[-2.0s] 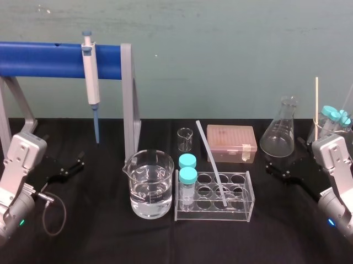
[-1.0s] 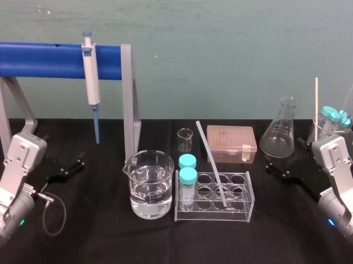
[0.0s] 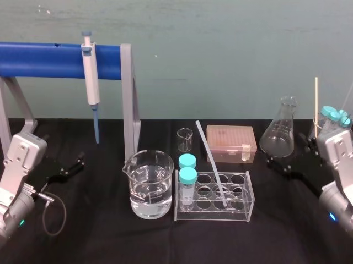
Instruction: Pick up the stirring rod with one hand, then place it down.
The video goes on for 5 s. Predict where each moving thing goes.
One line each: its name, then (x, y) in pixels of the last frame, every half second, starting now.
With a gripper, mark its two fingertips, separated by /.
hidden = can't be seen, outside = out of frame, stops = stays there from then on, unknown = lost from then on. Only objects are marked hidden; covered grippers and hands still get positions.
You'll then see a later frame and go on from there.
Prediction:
white stirring rod: (212, 163) (212, 163) (212, 163) (212, 163) (212, 163) (212, 163) (214, 158) (217, 152) (224, 140) (240, 119) (255, 98)
robot's right gripper: (266, 151)/(297, 136) (224, 124)/(252, 108) (192, 132)/(217, 117) (186, 138)/(210, 124) (186, 137)/(209, 125) (191, 134)/(204, 127) (198, 132)/(201, 130) (200, 123)/(202, 121) (207, 120)/(209, 119) (238, 68)/(240, 66) (256, 54)/(259, 53)

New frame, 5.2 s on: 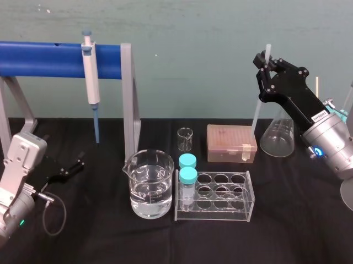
white stirring rod: (261, 89) (259, 93) (256, 97) (255, 100) (254, 102) (253, 105) (234, 124) (225, 136) (221, 140) (221, 148) (222, 153)
robot's right gripper: (255, 56)/(258, 55) (250, 61)/(253, 59) (249, 63)/(252, 61) (249, 64)/(252, 63) (248, 67)/(251, 65) (244, 72)/(247, 70) (223, 91)/(225, 90) (212, 107)/(214, 106) (208, 106)/(211, 105) (208, 119)/(210, 118) (211, 121)/(214, 120)

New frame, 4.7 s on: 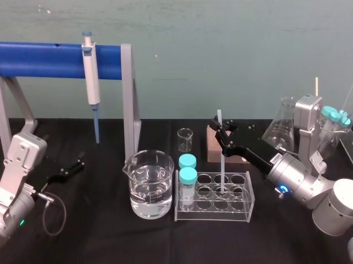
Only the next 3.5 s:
white stirring rod: (222, 151) (222, 153) (222, 155) (221, 157) (216, 161) stops
robot's right gripper: (210, 121)/(212, 120) (211, 123)/(213, 121) (211, 126)/(213, 124) (211, 127)/(213, 126) (204, 128)/(216, 121) (204, 124)/(227, 113) (264, 111)/(297, 103) (263, 132)/(294, 125)

